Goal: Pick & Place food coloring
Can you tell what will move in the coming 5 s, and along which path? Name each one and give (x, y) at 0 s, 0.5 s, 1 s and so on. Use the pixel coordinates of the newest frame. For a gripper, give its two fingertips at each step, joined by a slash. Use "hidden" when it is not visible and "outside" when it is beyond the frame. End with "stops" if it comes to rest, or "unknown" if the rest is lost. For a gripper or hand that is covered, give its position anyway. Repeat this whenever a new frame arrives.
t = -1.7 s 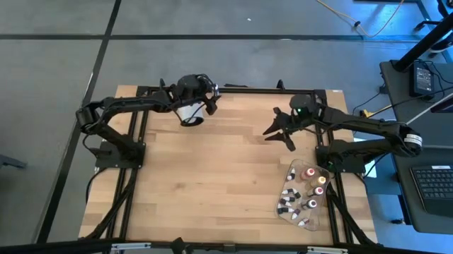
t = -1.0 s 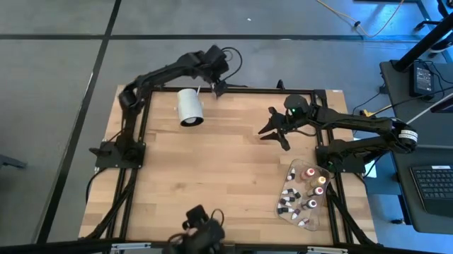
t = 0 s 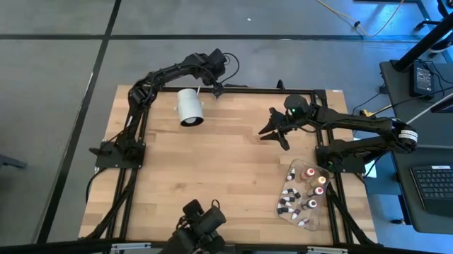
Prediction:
robot's left gripper: (211, 81)/(218, 90) (212, 83)/(218, 90) (215, 86)/(218, 90) (223, 94)/(225, 97) (237, 134)/(236, 139) (239, 155)/(237, 161) (243, 154)/(242, 159) (245, 150)/(245, 156) (246, 150)/(245, 156) (249, 146)/(248, 157) (246, 133)/(246, 145)

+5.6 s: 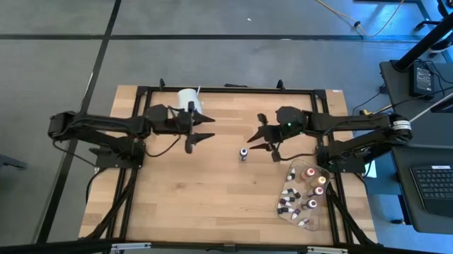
dark food coloring bottle with white cap: (243, 154) (243, 154) (243, 154) (243, 154) (243, 154) (255, 159) (267, 164) (280, 170) (297, 174) stops
robot's right gripper: (250, 148)/(248, 142) (242, 151)/(240, 144) (242, 152)/(240, 137) (242, 158)/(240, 146) (243, 157)/(242, 147) (243, 156)/(242, 149) (247, 154)/(247, 148) (282, 169)/(284, 163) (299, 173)/(302, 168) stops

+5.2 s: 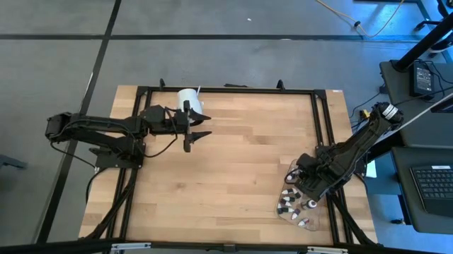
robot's left gripper: (211, 118)/(212, 131) (211, 118)/(212, 131) (211, 118)/(212, 131) (211, 118)/(212, 131) (211, 118)/(212, 131) (208, 118)/(209, 131) (187, 110)/(189, 121) (179, 113)/(181, 123) (178, 114)/(180, 123) stops
robot's right gripper: (299, 172)/(303, 166) (301, 174)/(306, 169) (303, 176)/(308, 171) (305, 171)/(309, 165) (287, 153)/(290, 146) (269, 150)/(269, 142) (281, 143)/(281, 136) (286, 140)/(287, 133) (288, 135)/(290, 129) stops

